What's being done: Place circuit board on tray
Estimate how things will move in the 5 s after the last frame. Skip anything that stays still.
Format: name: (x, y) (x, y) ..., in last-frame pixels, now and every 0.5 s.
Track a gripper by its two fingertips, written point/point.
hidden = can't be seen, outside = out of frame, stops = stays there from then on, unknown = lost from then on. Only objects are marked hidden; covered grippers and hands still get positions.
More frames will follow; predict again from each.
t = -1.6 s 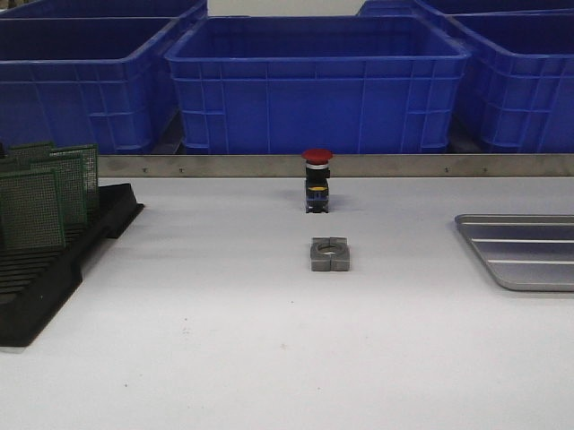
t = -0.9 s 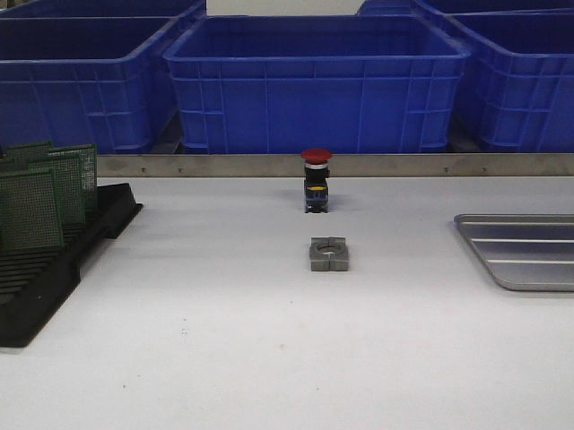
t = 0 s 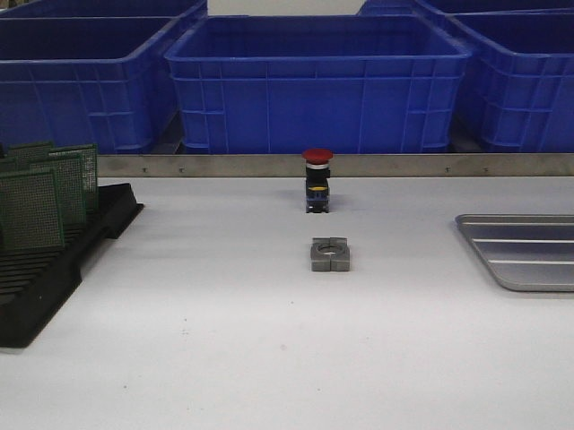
green perforated circuit board: (30, 210) (30, 210) (30, 210) (27, 210) (29, 176) (162, 85) (340, 86) (373, 92) stops
robot's left gripper: outside outside (42, 163)/(28, 189) (48, 220)/(39, 232) (48, 191)/(47, 192) (186, 100)/(185, 101) (360, 103)/(360, 104) (394, 109)/(393, 109) stops
robot's right gripper: outside outside outside outside outside outside outside outside outside outside (402, 149)/(435, 125)

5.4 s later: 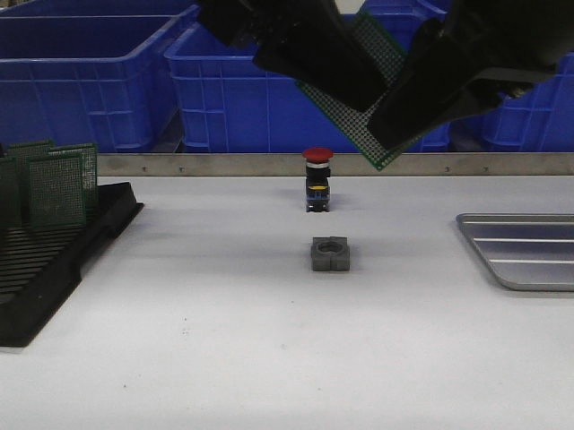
green perforated circuit board: (373, 92) (376, 95) (519, 188) (513, 234) (511, 252) stops
green perforated circuit board: (57, 192) (57, 192) (57, 192) (57, 192) (57, 192) (57, 192) (57, 192) (57, 192) (48, 192) (123, 139) (199, 87)
robot's left gripper: (394, 109)/(393, 109) (394, 100)/(391, 115) (375, 83)/(371, 103) (374, 82)/(370, 102) (343, 86)/(338, 104) (195, 123)/(180, 149) (76, 125)/(64, 149) (76, 169)/(68, 193) (74, 197)/(68, 209) (76, 179)/(76, 180) (208, 76)/(208, 76)
robot's right gripper: (366, 146)/(382, 136) (374, 151)/(375, 150) (527, 229)/(528, 229) (496, 252)/(539, 265) (549, 164)/outside outside outside outside outside outside (467, 88)/(513, 70)

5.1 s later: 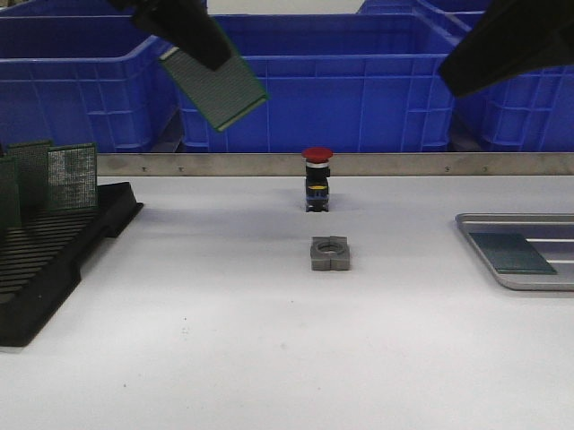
green perforated circuit board: (214, 76) (308, 84) (325, 87) (389, 130) (469, 183) (518, 224) (519, 242) stops
robot's left gripper: (246, 71)/(246, 71) (352, 74)/(352, 75) (356, 74)/(356, 75) (353, 77)/(350, 84) (341, 69)/(336, 98) (342, 68)/(337, 97) (275, 62)/(278, 65) outside outside outside outside
robot's right gripper: (440, 87)/(484, 65) (378, 99)/(421, 70) (321, 135)/(356, 112) (328, 142)/(329, 142) (475, 215)/(476, 215) (514, 250)/(550, 258) (567, 171)/outside outside outside outside outside

